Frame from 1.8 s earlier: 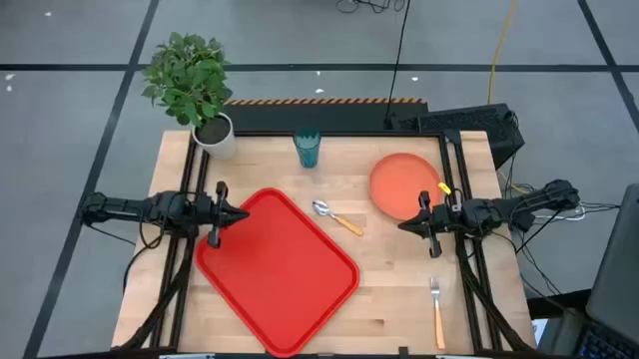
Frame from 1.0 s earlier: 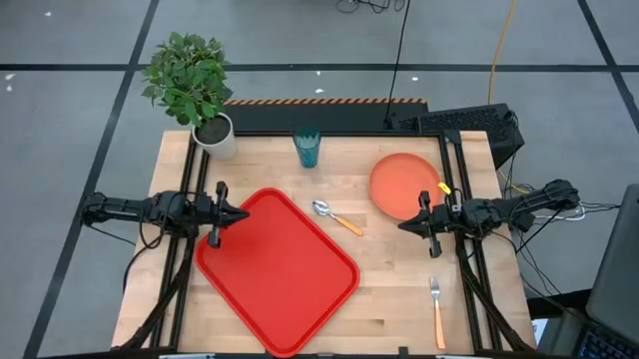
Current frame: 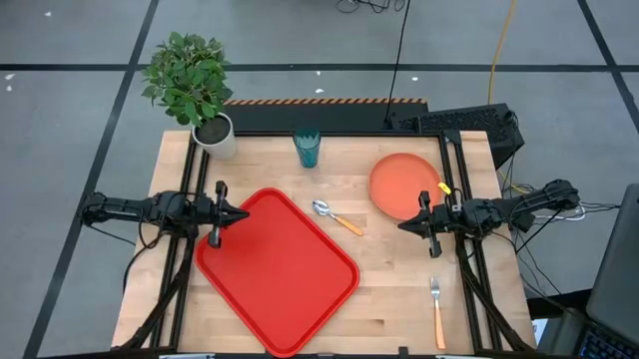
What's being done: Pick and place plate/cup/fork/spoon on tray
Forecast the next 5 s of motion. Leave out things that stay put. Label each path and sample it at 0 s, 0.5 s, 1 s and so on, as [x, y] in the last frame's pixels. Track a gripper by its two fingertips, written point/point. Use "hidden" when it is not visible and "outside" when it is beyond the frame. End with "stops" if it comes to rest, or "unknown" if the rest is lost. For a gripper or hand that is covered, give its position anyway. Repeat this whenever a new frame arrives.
robot's left gripper: [250, 215]/[250, 216] [243, 206]/[242, 208] [225, 189]/[225, 190] [237, 186]/[237, 187] [256, 177]/[256, 179] [248, 154]/[252, 161] [248, 152]/[255, 166] [249, 155]/[257, 169] stops
robot's right gripper: [397, 228]/[397, 228] [397, 228]/[397, 228] [397, 228]/[397, 228] [413, 207]/[413, 207] [414, 183]/[414, 183] [430, 180]/[430, 178] [357, 184]/[361, 170] [354, 178]/[356, 167] [378, 198]/[382, 188] [387, 216]/[391, 207] [388, 216]/[392, 206]

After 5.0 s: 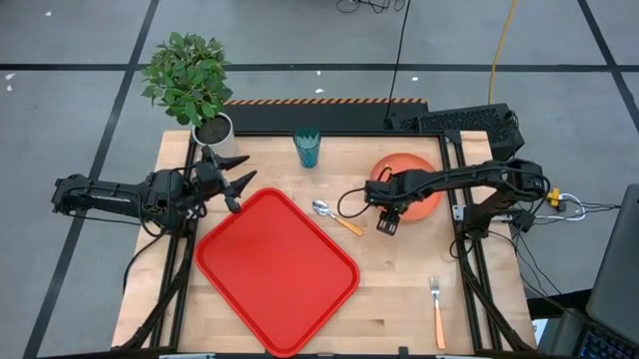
orange plate: [405, 186] [405, 186] [404, 182] [406, 181] [385, 177] [375, 186] [346, 202] [310, 226] [292, 244] [285, 258] [278, 268]
robot's right gripper: [388, 216]/[392, 206] [388, 217]/[391, 208] [393, 211]/[393, 211] [396, 210]/[396, 210] [380, 202]/[380, 202] [379, 214]/[379, 214] [352, 234]/[352, 234] [325, 260]/[325, 260] [305, 280]/[305, 280] [305, 292]/[305, 292] [312, 283]/[312, 283]

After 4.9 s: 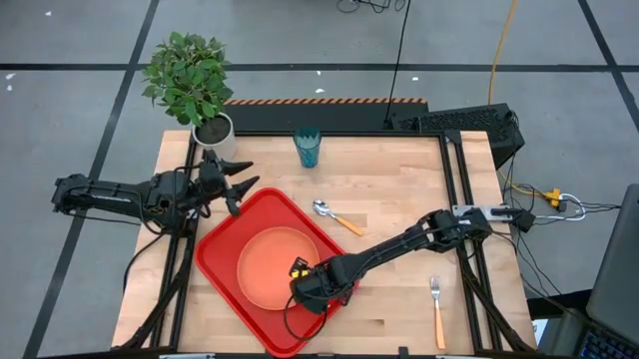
robot's right gripper: [313, 284]/[313, 284] [308, 280]/[308, 280] [311, 284]/[308, 282] [308, 285]/[302, 279] [321, 275]/[316, 267] [335, 258]/[336, 250] [340, 253]/[342, 246] [346, 232]/[348, 224] [352, 225]/[355, 216] [347, 226]/[350, 217] [342, 229]/[346, 221]

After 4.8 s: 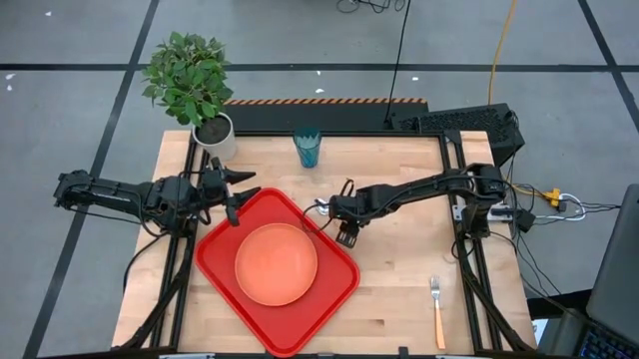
spoon with orange handle: [338, 216] [338, 218] [338, 221] [338, 218] [338, 213] [378, 228] [393, 272] [403, 300] [408, 303] stops
robot's right gripper: [344, 227]/[348, 219] [339, 232]/[343, 225] [341, 233]/[344, 226] [348, 225]/[348, 223] [347, 219]/[348, 217] [391, 233]/[392, 232] [402, 275]/[403, 273] [404, 309]/[407, 309] [410, 316]/[412, 315] [411, 321]/[421, 318] [365, 280]/[372, 274]

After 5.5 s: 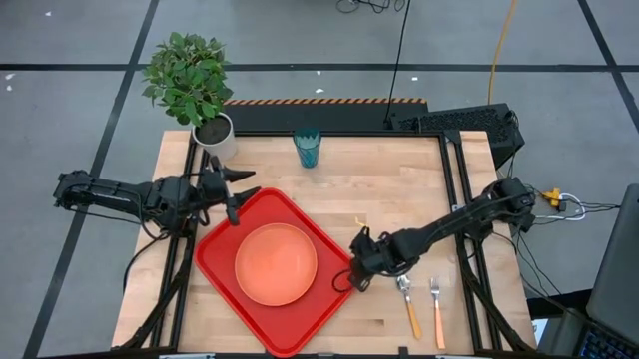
orange plate: [277, 264] [277, 264] [277, 264] [277, 264] [277, 264] [284, 264] [299, 259] [310, 255] stops
red tray: [277, 271] [277, 271] [277, 271] [277, 271] [277, 271] [284, 271] [299, 265] [309, 261] stops
robot's left gripper: [256, 172]/[261, 187] [247, 156]/[254, 171] [244, 151]/[253, 164] stops
robot's right gripper: [358, 269]/[364, 261] [351, 268]/[356, 261] [346, 272]/[350, 264] [343, 278]/[346, 271] [349, 272]/[349, 272] [357, 270]/[357, 270] [371, 260]/[371, 260] [377, 248]/[377, 248] [366, 246]/[366, 246] [359, 229]/[360, 226] [368, 231]/[371, 224]

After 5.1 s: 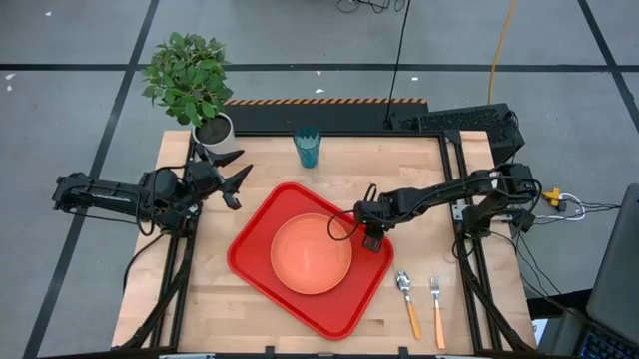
orange plate: [312, 253] [313, 253] [314, 256] [315, 258] [319, 256] [321, 248] [318, 245] [321, 239] stops
red tray: [310, 260] [312, 259] [313, 261] [314, 262] [317, 260] [319, 252] [318, 248] [321, 243] stops
robot's right gripper: [367, 232]/[370, 225] [371, 235]/[372, 230] [368, 233]/[369, 231] [363, 222]/[363, 220] [363, 208]/[363, 206] [362, 200]/[362, 198] [358, 195]/[358, 192] [360, 191]/[359, 188] [357, 191]/[357, 183] [360, 191]/[361, 181] [351, 190]/[355, 181]

